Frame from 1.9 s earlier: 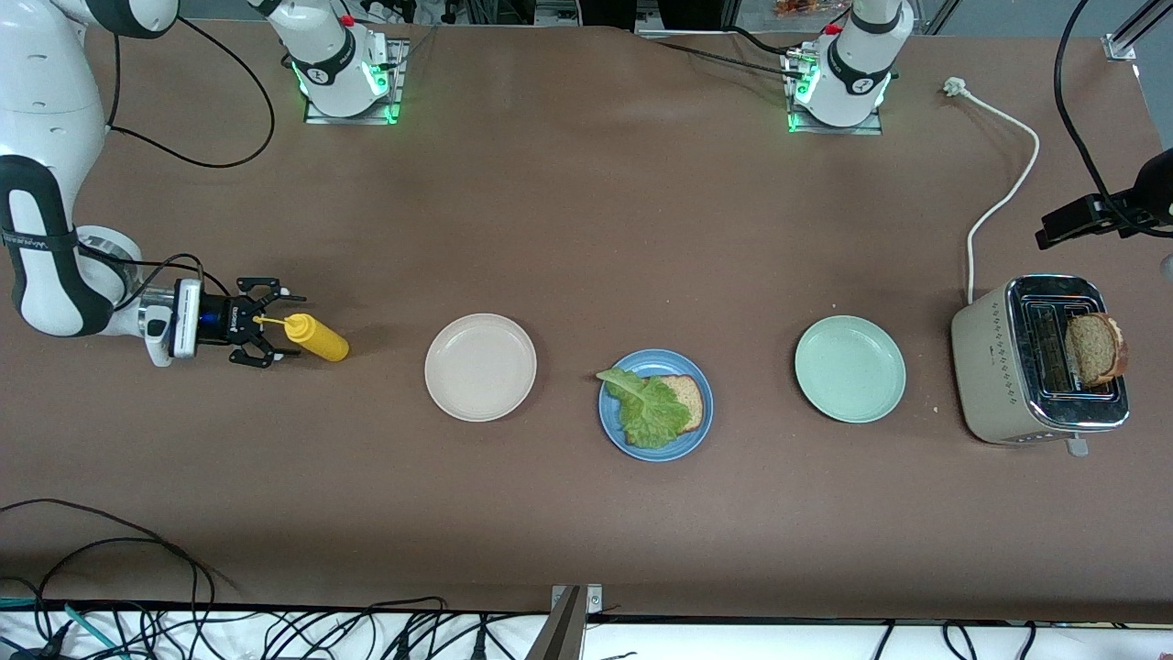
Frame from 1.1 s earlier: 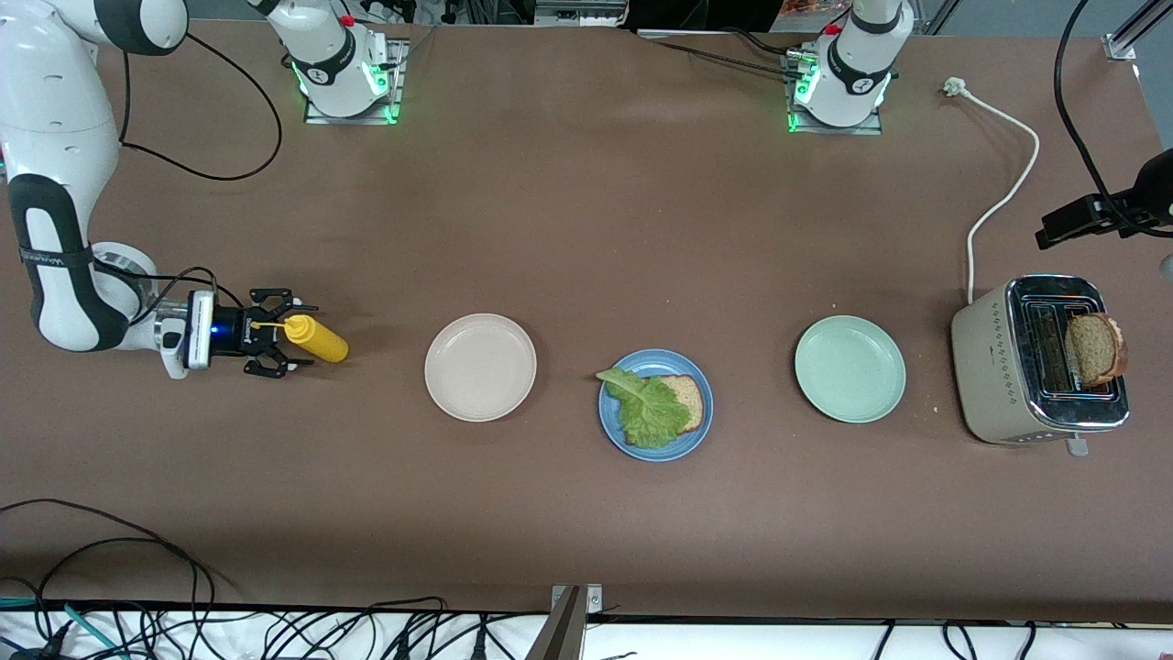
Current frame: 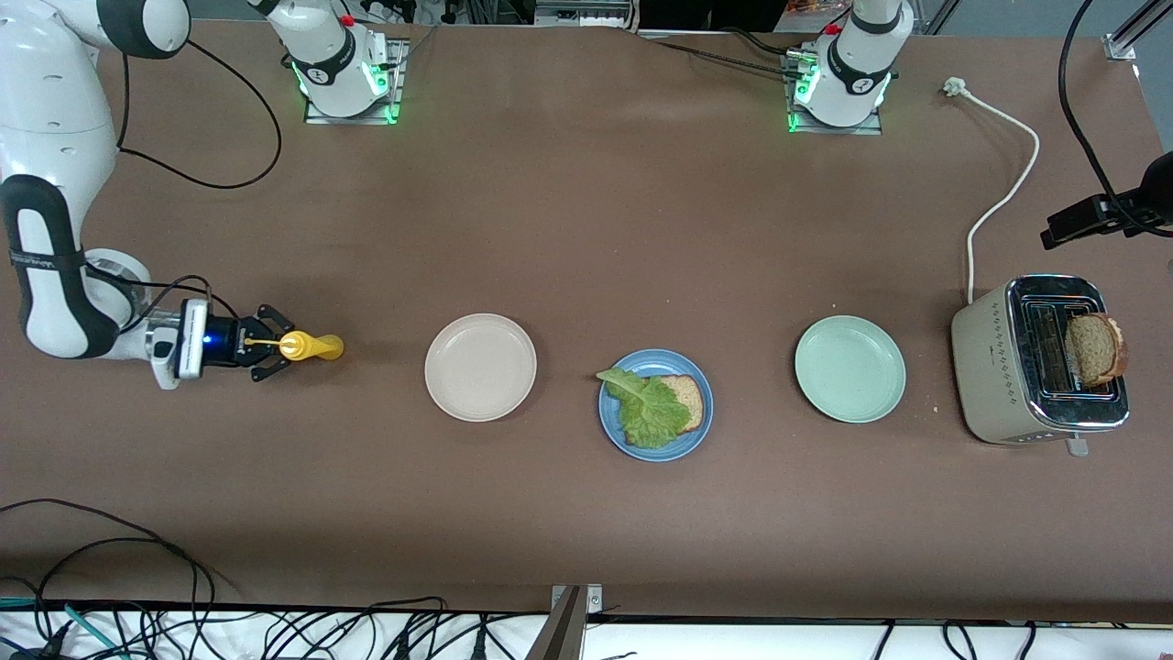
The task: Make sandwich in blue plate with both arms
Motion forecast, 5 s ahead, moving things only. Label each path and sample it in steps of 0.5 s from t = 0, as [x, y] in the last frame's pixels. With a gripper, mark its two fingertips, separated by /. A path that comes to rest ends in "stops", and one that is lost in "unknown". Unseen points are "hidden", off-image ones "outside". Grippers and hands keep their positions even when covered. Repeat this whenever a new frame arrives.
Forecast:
yellow mustard bottle: [310, 346] [286, 366] [339, 378] [454, 385] [476, 394] [492, 392] [563, 394] [562, 400] [560, 404] stops
robot's right gripper: [319, 349]/[320, 343] [292, 369]/[292, 363] [342, 379]/[343, 373] [446, 383]/[449, 377] [462, 391]/[465, 385] [476, 390]/[480, 384] [533, 394]/[536, 388] [563, 406]/[565, 402] stops

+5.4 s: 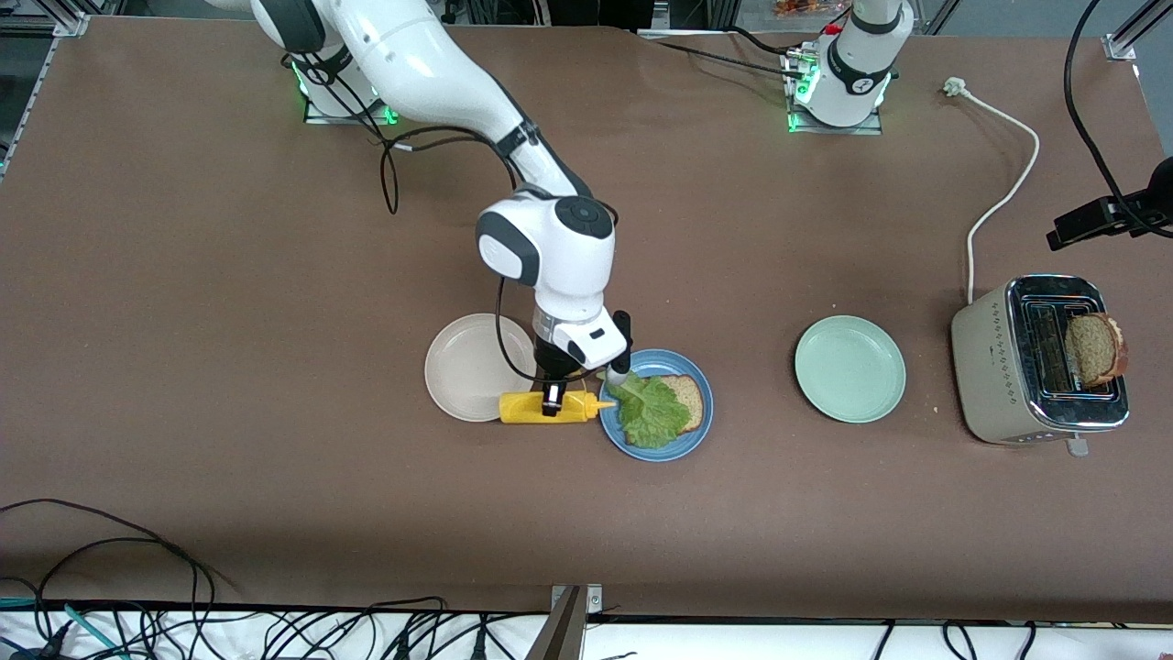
yellow mustard bottle: [550, 407] [484, 396] [361, 376] [310, 356] [311, 344] [319, 335] stops
robot's left gripper: [1053, 241]/[1126, 229] [1046, 251]/[1120, 239] [1047, 271]/[1117, 256] [1076, 297]/[1146, 289] [1100, 325]/[1170, 325] [1092, 338]/[1155, 341] [1084, 341]/[1146, 344] [1090, 340]/[1133, 343] [1103, 342]/[1111, 342] [1111, 344]/[1120, 345] [1142, 337]/[1148, 338]
robot's right gripper: [549, 414]/[550, 413] [475, 392]/[476, 390] [339, 373]/[340, 371] [298, 356]/[298, 354] [323, 344]/[323, 342] [327, 336]/[326, 335] [333, 332]/[333, 330] [335, 332]/[335, 328] [332, 349]/[328, 312] [318, 355]/[314, 306] [279, 352]/[276, 303]

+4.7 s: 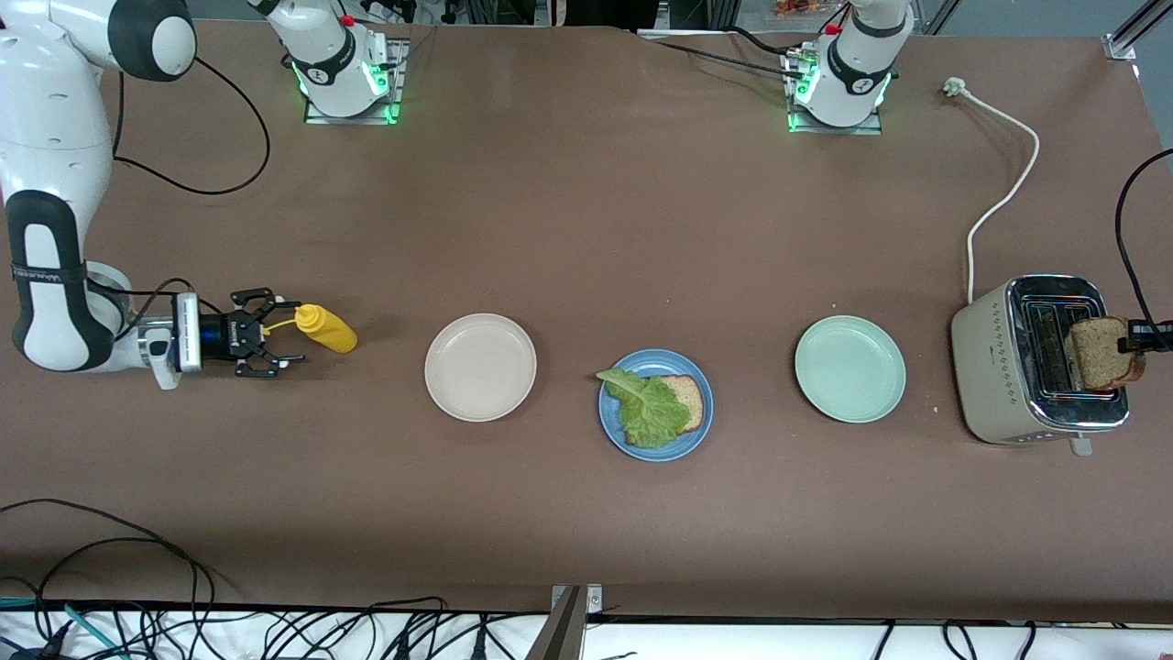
slice of toast: [1103, 352] [1119, 344] [1141, 320] [1125, 324] [1063, 326] [998, 328] [931, 330] [827, 331] [723, 331] [657, 342] [652, 361]
robot's left gripper: [1123, 345]/[1130, 346] [1153, 329]/[1159, 329] [1171, 303]/outside [1161, 301]/[1168, 303] [1143, 306]/[1150, 307] [1075, 314]/[1081, 316] [959, 313]/[963, 315] [848, 310]/[852, 312] [719, 310]/[723, 312] [679, 333]/[682, 333] [668, 353]/[671, 353]
robot's right gripper: [304, 354]/[301, 305] [259, 353]/[255, 303] [188, 344]/[185, 289] [185, 311]/[202, 258] [194, 276]/[250, 240] [163, 274]/[235, 252] [150, 268]/[221, 252] [153, 245]/[225, 241] [165, 246]/[236, 245] [138, 243]/[213, 242] [95, 226]/[172, 229]

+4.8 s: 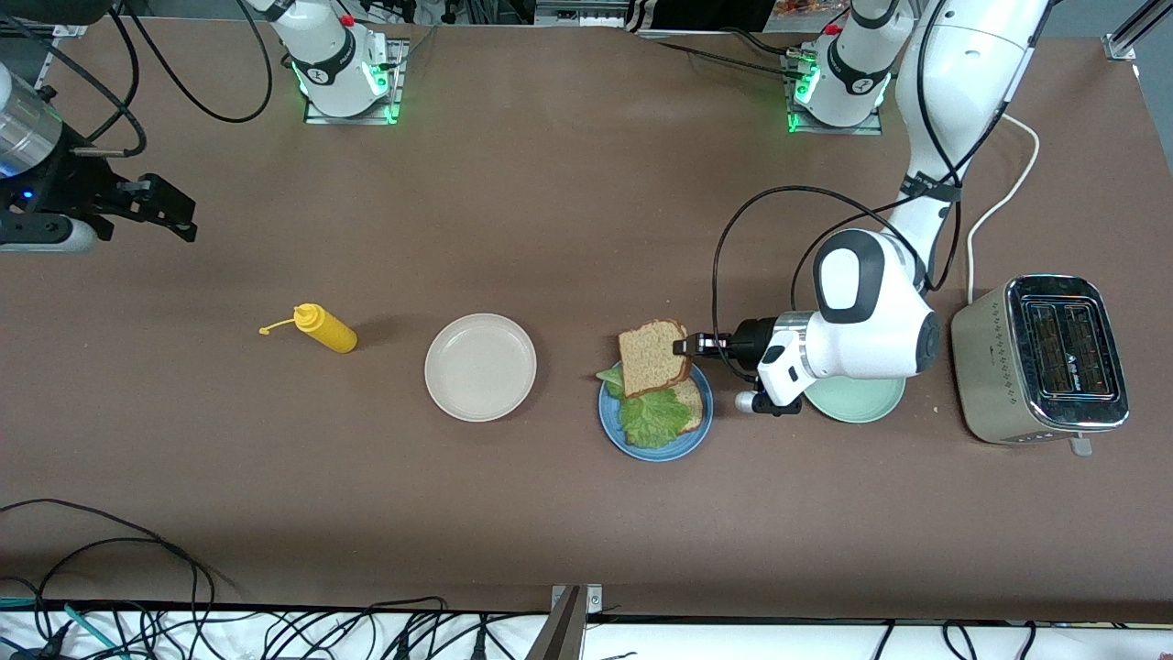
slice of toast: [654, 358] [648, 367] [645, 376] [654, 381] stops
robot's left gripper: [674, 347]/[677, 347] [667, 355]/[670, 355] [666, 363]/[669, 364] [679, 375]/[686, 376] [680, 382]/[703, 383] [694, 390]/[719, 390] [729, 392]/[758, 392] [837, 363]/[873, 369] [918, 321]/[968, 333] [973, 261]/[1038, 276] [990, 206]/[1066, 222]
robot's right gripper: [112, 234]/[189, 235] [98, 219]/[175, 221] [107, 210]/[183, 211] [73, 164]/[151, 169] [55, 137]/[135, 144] [90, 149]/[167, 152] [107, 162]/[183, 163] [115, 158]/[191, 158] stops

